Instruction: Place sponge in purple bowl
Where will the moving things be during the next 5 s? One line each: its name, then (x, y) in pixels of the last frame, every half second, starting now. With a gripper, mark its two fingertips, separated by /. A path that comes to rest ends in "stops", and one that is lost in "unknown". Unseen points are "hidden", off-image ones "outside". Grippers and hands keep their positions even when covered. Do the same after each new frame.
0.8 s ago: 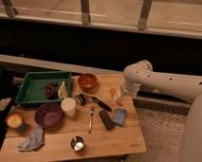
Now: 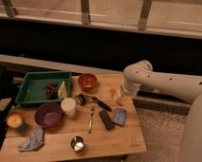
blue sponge: (120, 117) (120, 117) (120, 117) (120, 117) (120, 117) (120, 117) (120, 117) (120, 118) (120, 118) (116, 112) (101, 101)
robot's right gripper: (116, 100)/(134, 97) (116, 100)/(134, 97) (116, 100)/(134, 97) (115, 102)/(132, 98) (111, 112)/(128, 107) (114, 112)/(131, 108) (114, 115)/(131, 112) (119, 115)/(125, 114) (122, 114)/(123, 113) (118, 106)/(119, 106) (105, 93)/(106, 92)

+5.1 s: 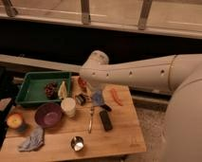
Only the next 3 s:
blue sponge: (98, 98) (78, 99) (77, 99) (63, 99) (47, 108) (50, 109) (50, 109)
robot's right gripper: (99, 91)/(100, 90) (78, 92)/(79, 91) (76, 92)/(77, 91) (62, 93)/(63, 92) (41, 103)/(44, 99) (41, 110)/(50, 97) (39, 112)/(50, 96)

